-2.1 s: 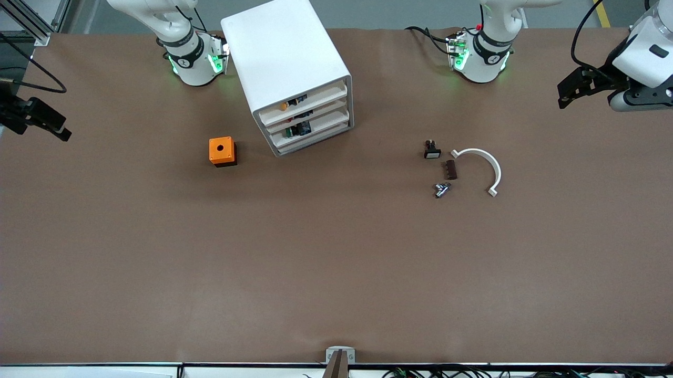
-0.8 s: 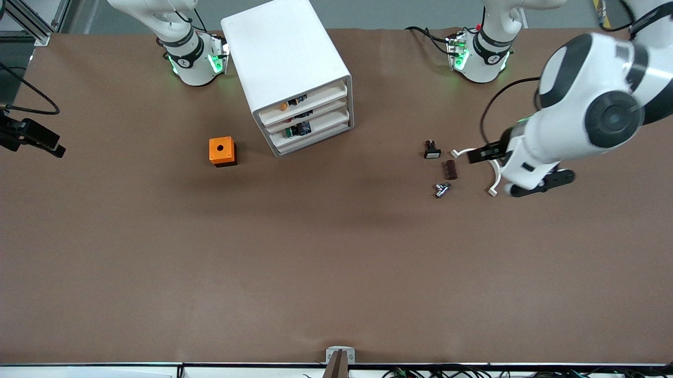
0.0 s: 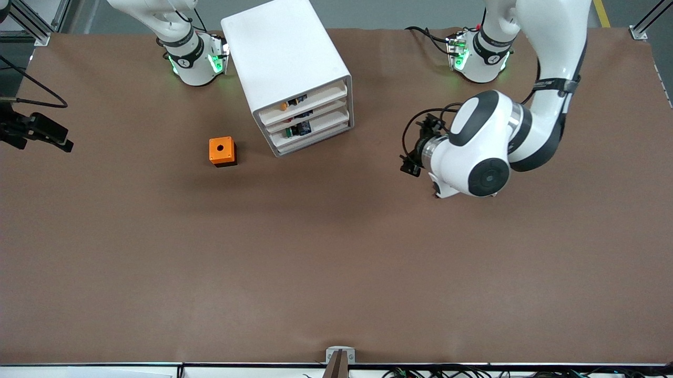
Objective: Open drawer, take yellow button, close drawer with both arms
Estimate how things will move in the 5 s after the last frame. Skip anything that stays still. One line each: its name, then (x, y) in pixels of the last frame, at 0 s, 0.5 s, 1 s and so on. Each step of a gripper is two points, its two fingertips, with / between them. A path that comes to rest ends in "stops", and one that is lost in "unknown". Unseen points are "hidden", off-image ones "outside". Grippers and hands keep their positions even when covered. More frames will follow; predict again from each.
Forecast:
white top drawer: (289, 68) (289, 68) (289, 68) (289, 68) (292, 75) (307, 111) (310, 115) (312, 120) stops
yellow push button: (293, 101) (293, 101) (293, 101) (293, 101) (296, 106) (310, 134) (312, 139) (315, 144) stops
robot's left gripper: (402, 155)/(417, 125) (367, 131)/(371, 102) (349, 118)/(345, 101) (335, 105)/(332, 92) (329, 101)/(328, 97) (350, 140)/(349, 137) (355, 161)/(353, 147) (398, 196)/(393, 171) (432, 208)/(428, 178) (449, 217)/(457, 185) (436, 225)/(459, 202)
robot's right gripper: (27, 146)/(70, 148) (34, 138)/(75, 143) (31, 136)/(72, 142) (29, 134)/(69, 140) (29, 133)/(68, 141) (73, 129)/(106, 147) (155, 132)/(180, 156) (244, 136)/(263, 163) (286, 129)/(304, 154) (303, 136)/(319, 160) (312, 141)/(321, 153)

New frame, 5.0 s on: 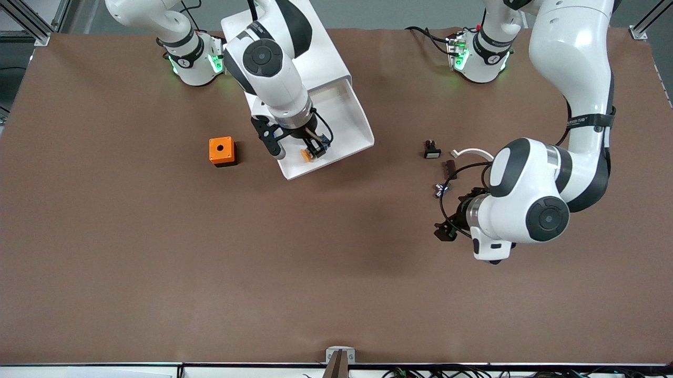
white top drawer: (314, 124) (314, 124) (306, 105) (296, 84) (291, 72) stops
yellow push button: (314, 149) (302, 156) (236, 177) (166, 199) (134, 216) (142, 229) (148, 236) stops
robot's left gripper: (437, 226)/(459, 201) (388, 208)/(418, 199) (343, 175)/(373, 166) (315, 134)/(343, 122) (307, 114)/(333, 101) (307, 113)/(333, 100) (350, 169)/(377, 151) (411, 197)/(439, 174) (488, 196)/(523, 177) (552, 172)/(592, 155) (590, 124)/(634, 117)
robot's right gripper: (311, 141)/(320, 154) (301, 149)/(309, 159) (236, 171)/(247, 180) (160, 196)/(173, 200) (116, 221)/(130, 223) (135, 231)/(147, 232) (141, 235)/(154, 236) (111, 244)/(140, 245) (75, 221)/(109, 221) (54, 174)/(91, 178) (43, 153)/(82, 157)

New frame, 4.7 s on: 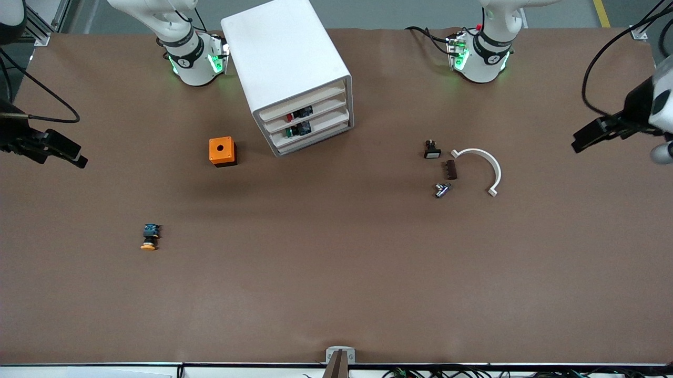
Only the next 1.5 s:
robot's left gripper: (576, 148)/(619, 136) (584, 107)/(629, 102) (569, 97)/(615, 93) (568, 105)/(614, 102)
robot's right gripper: (47, 160)/(84, 164) (44, 144)/(84, 148) (39, 139)/(80, 143) (39, 138)/(80, 142)

